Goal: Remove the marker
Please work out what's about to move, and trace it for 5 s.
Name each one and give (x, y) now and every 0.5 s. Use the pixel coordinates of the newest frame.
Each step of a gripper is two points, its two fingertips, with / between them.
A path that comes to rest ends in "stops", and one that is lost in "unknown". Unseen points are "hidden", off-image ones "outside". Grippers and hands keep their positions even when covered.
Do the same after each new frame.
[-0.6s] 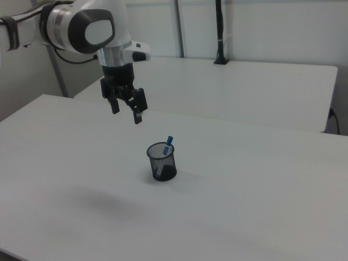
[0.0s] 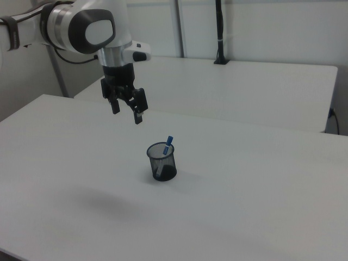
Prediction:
gripper: (139, 122)/(118, 113) (140, 123)/(120, 113) (142, 123)/(121, 114) (159, 122)/(139, 114) (177, 130)/(159, 122) (178, 136)/(164, 129) (179, 141)/(167, 135) (178, 144)/(168, 139) (176, 143)/(170, 140) (175, 144)/(172, 142) (176, 141)/(172, 139)

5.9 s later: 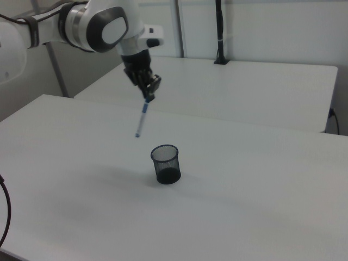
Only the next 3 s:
blue and white marker: (143, 116) (121, 143) (99, 170) (98, 177) stops
gripper: (153, 99)/(149, 97) (116, 134)/(113, 132) (108, 161)/(104, 160) (112, 159)/(105, 157) (118, 155)/(104, 151) (133, 124)/(114, 118) (151, 116)/(131, 108)

